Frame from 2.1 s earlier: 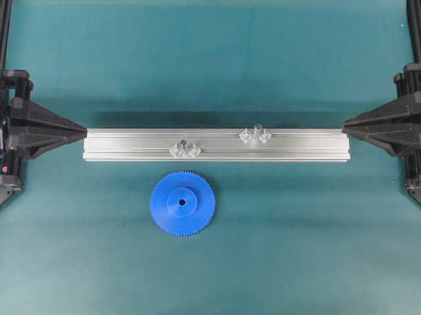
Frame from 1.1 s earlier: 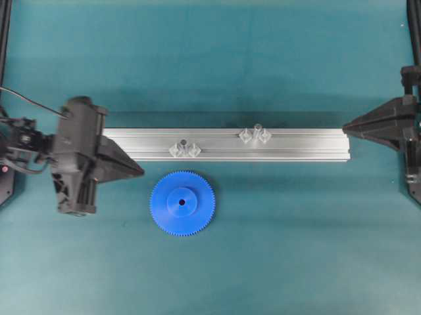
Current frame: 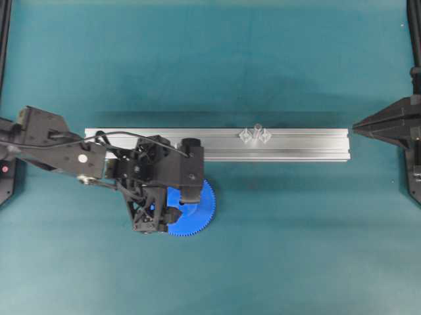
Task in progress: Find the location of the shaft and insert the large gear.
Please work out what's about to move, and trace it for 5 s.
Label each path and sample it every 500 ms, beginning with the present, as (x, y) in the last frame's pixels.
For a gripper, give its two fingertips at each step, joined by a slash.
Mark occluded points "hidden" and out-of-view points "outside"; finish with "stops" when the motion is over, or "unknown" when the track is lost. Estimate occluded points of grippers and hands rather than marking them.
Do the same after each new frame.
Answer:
large blue gear: (182, 203) (182, 203) (182, 203) (182, 203) (182, 203) (181, 203) (179, 203) (199, 183) (232, 150) (252, 133) (259, 129)
robot's left gripper: (193, 176)/(190, 218) (197, 179)/(194, 221) (197, 179)/(195, 221) (197, 181)/(197, 222) (196, 183)/(196, 224) (191, 186)/(190, 223) (190, 190)/(189, 222) (208, 180)/(205, 215) (244, 124)/(239, 162) (270, 112)/(266, 147) (275, 112)/(271, 147)
robot's right gripper: (357, 127)/(357, 123) (358, 128)/(359, 124) (360, 129)/(361, 125) (360, 129)/(360, 126) (361, 129)/(361, 125) (361, 129)/(362, 125) (363, 128)/(363, 124) (364, 129)/(364, 125) (367, 128)/(367, 124) (368, 127)/(369, 124) (369, 124)/(369, 121)

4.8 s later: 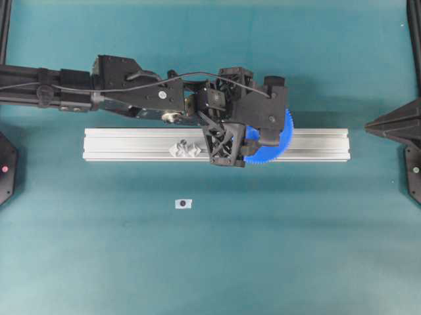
robot's left gripper: (274, 112)/(270, 147) (274, 107)/(271, 142) (276, 106)/(273, 141) (278, 107)/(275, 142) (277, 104)/(274, 142) (280, 100)/(277, 139) (271, 112)/(269, 150) (274, 109)/(273, 148) (274, 101)/(273, 143) (264, 105)/(264, 140) (282, 100)/(282, 135)

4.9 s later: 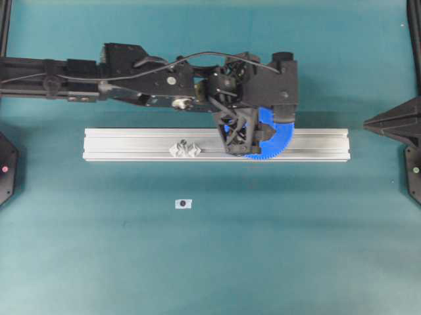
robot's left gripper: (282, 99)/(282, 135) (279, 99)/(279, 134) (261, 101)/(262, 136) (261, 105)/(262, 140) (261, 109)/(261, 146) (246, 104)/(248, 143) (221, 107)/(222, 148) (201, 107)/(201, 149) (182, 110)/(181, 152) (171, 110)/(169, 152) (159, 109)/(158, 151)

